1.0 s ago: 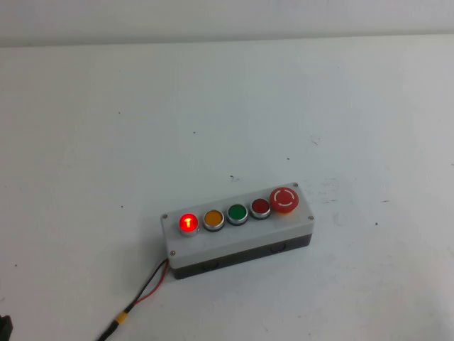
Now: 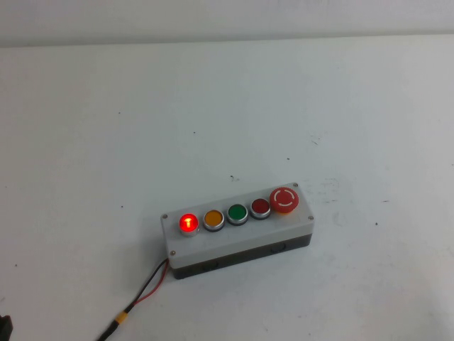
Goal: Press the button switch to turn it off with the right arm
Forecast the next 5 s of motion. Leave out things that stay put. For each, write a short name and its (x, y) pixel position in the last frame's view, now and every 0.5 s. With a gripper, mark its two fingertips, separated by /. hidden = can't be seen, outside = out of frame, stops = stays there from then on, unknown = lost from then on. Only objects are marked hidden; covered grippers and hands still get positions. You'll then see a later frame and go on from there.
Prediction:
robot's right gripper: outside outside outside outside (272, 206)/(272, 206) (189, 209)/(189, 209) (187, 218)/(187, 218) (187, 220)/(187, 220) (185, 209)/(185, 209) (240, 107)/(240, 107) (392, 213)/(392, 213)

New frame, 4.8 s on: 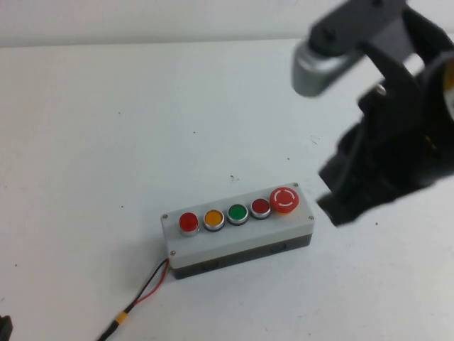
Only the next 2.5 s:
robot's right gripper: (337, 177)/(337, 177) (414, 223)/(414, 223) outside outside outside outside

